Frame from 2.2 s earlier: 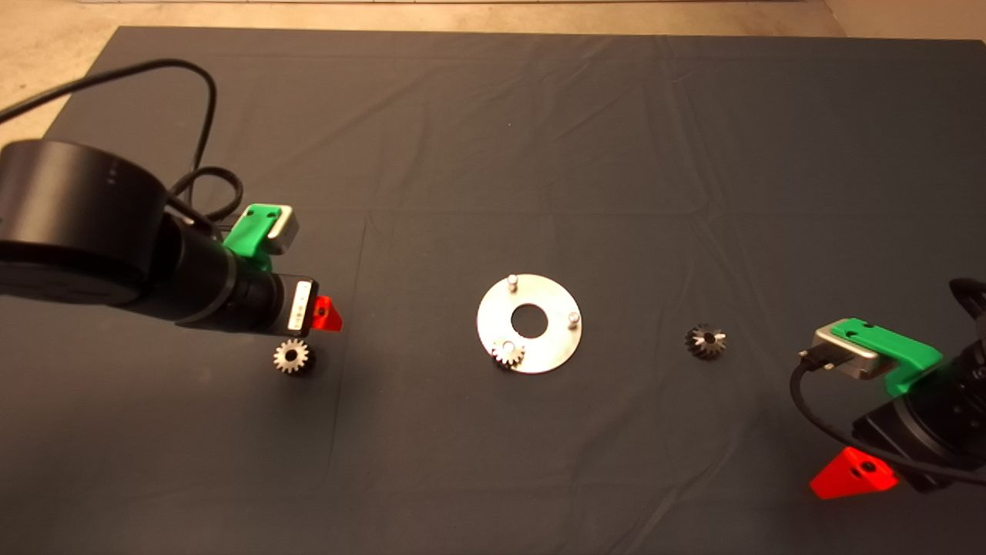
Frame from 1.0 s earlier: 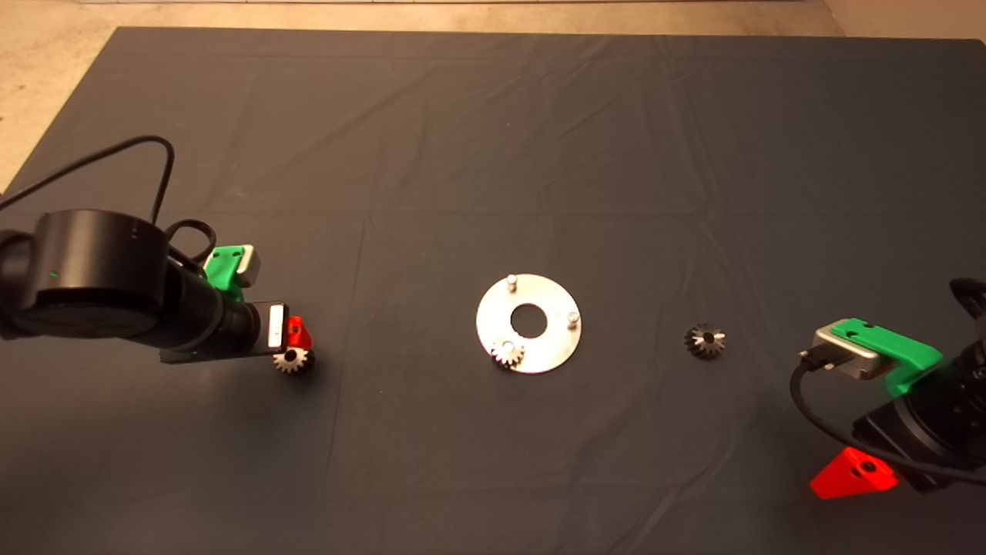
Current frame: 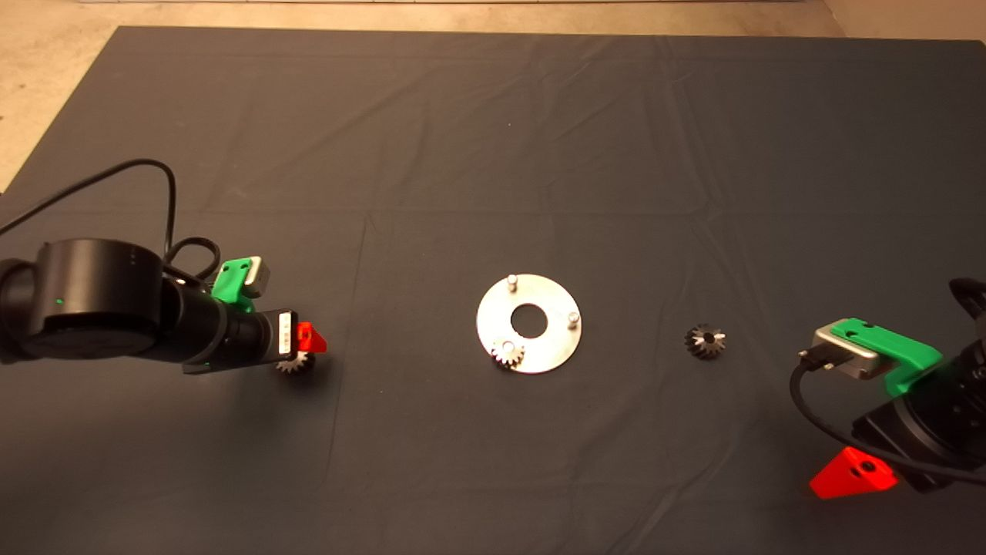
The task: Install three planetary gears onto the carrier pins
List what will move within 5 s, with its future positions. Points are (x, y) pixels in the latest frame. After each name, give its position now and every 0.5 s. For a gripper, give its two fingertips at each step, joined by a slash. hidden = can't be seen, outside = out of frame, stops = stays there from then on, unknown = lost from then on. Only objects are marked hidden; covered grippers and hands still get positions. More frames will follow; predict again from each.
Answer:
robot's left gripper: (248, 361)/(317, 347) (246, 354)/(315, 341) (248, 351)/(315, 338) (255, 360)/(321, 347) (253, 353)/(319, 340) (242, 353)/(309, 339) (244, 354)/(309, 341) (252, 357)/(314, 344) (258, 359)/(314, 349) (263, 358)/(312, 349) (283, 359)/(326, 353)

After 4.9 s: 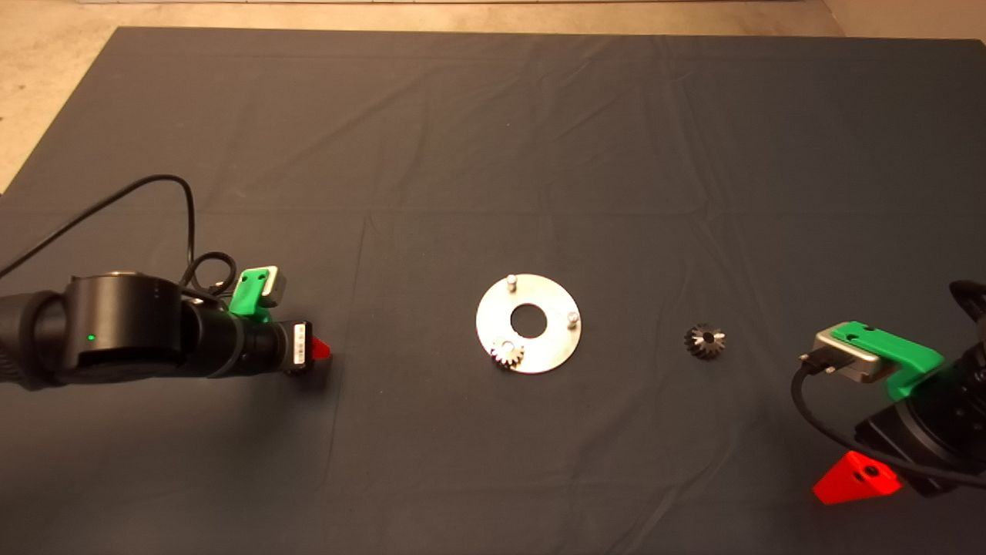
robot's left gripper: (277, 359)/(321, 352) (283, 360)/(325, 354) (280, 362)/(318, 357) (283, 362)/(315, 358) (283, 362)/(310, 359) (287, 361)/(310, 358) (296, 346)/(318, 345) (348, 316)/(369, 315) (419, 320)/(439, 319) (451, 305)/(470, 308) (472, 288)/(490, 292)

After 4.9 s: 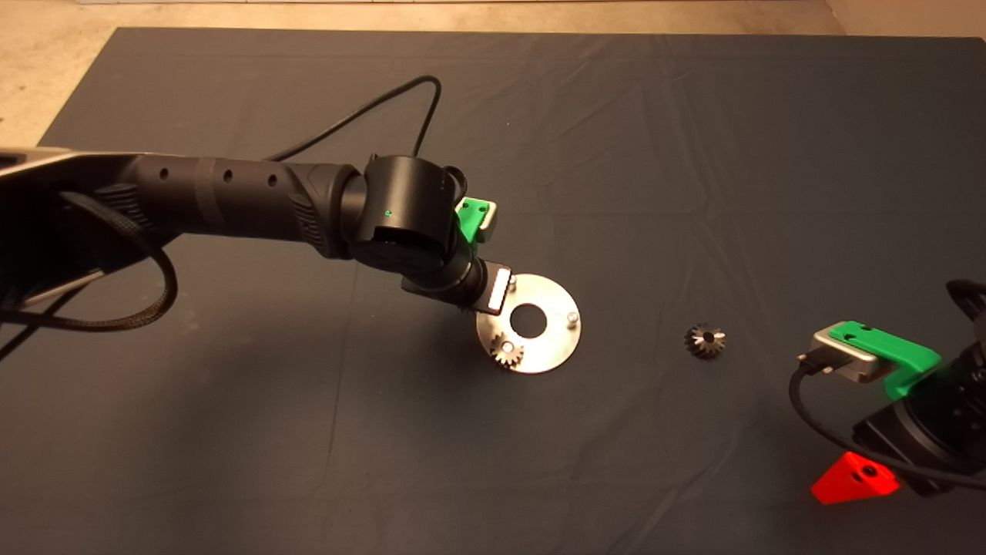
robot's left gripper: (466, 296)/(483, 299) (484, 270)/(501, 274) (497, 269)/(514, 274) (504, 268)/(520, 273) (501, 268)/(517, 273) (495, 262)/(511, 267) (501, 264)/(517, 268) (505, 266)/(521, 270) (503, 266)/(519, 271) stops

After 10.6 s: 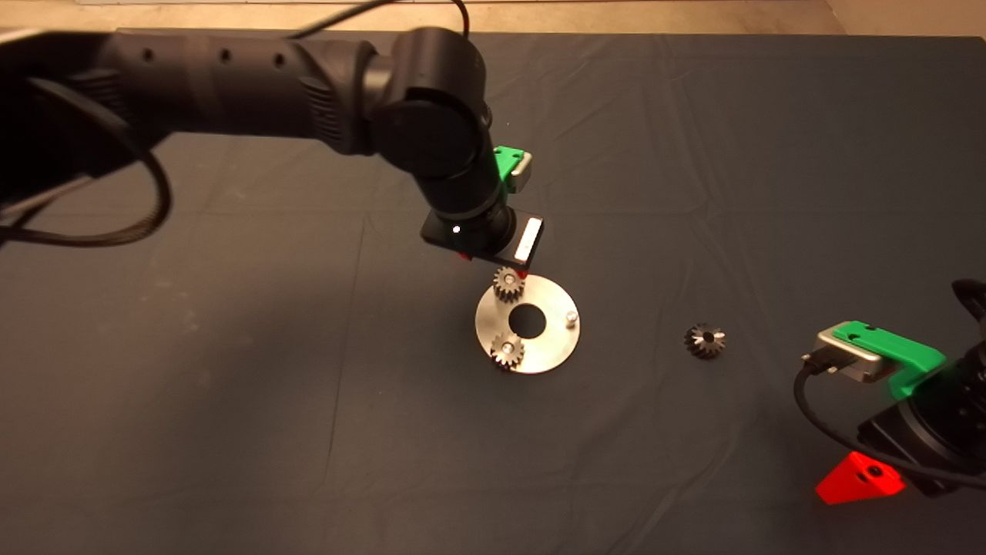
robot's left gripper: (477, 262)/(519, 272) (341, 339)/(402, 345) (311, 368)/(386, 373) (240, 408)/(322, 404) (225, 427)/(310, 424) (223, 433)/(308, 430) (222, 435)/(308, 433) (219, 443)/(305, 442) (217, 448)/(304, 449) (217, 450)/(303, 452) (213, 463)/(301, 464)
robot's right gripper: (831, 495)/(901, 456) (817, 408)/(868, 368) (797, 348)/(833, 306) (752, 363)/(780, 315) (735, 379)/(757, 326) (730, 395)/(744, 334) (724, 381)/(740, 319) (724, 371)/(747, 315) (715, 368)/(740, 313) (709, 364)/(733, 315) (705, 369)/(725, 326)

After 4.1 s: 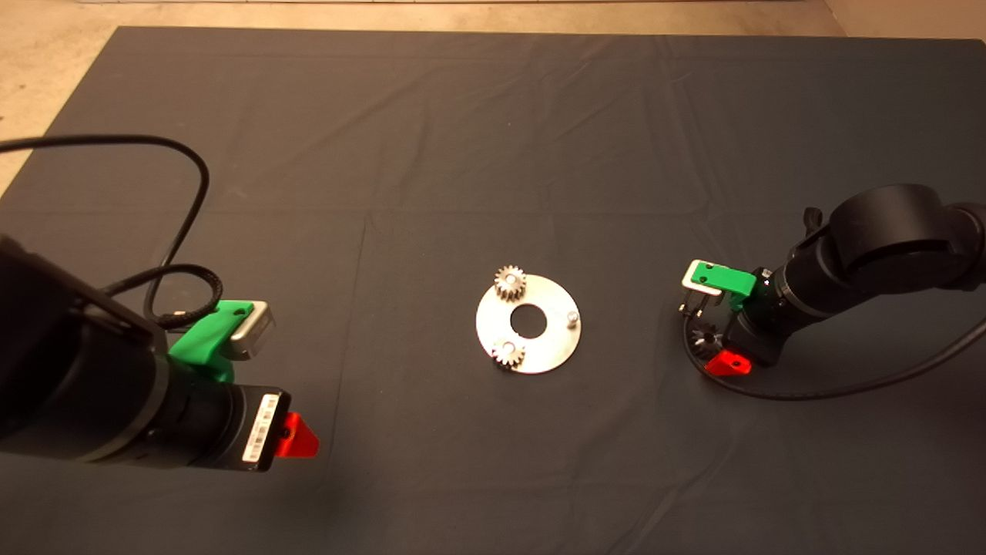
silver planetary gear: (706, 341) (706, 341) (706, 341) (706, 341) (706, 341) (705, 341) (704, 342) (704, 334) (704, 324) (687, 305) (647, 307)
robot's left gripper: (217, 449)/(303, 450) (216, 455)/(303, 456) (213, 464)/(301, 464) (212, 474)/(301, 474) (211, 480)/(300, 480) (211, 480)/(300, 480) (210, 484)/(299, 484) (209, 487)/(298, 488) (208, 489)/(297, 489) (208, 495)/(297, 495) (207, 498)/(297, 497)
robot's right gripper: (712, 366)/(737, 314) (706, 364)/(728, 318) (702, 368)/(722, 326) (701, 366)/(718, 328) (698, 365)/(713, 333) (700, 362)/(713, 334) (702, 357)/(713, 334) (702, 354)/(712, 333) (703, 346)/(713, 325) (692, 317)/(704, 296) (631, 323)/(643, 301)

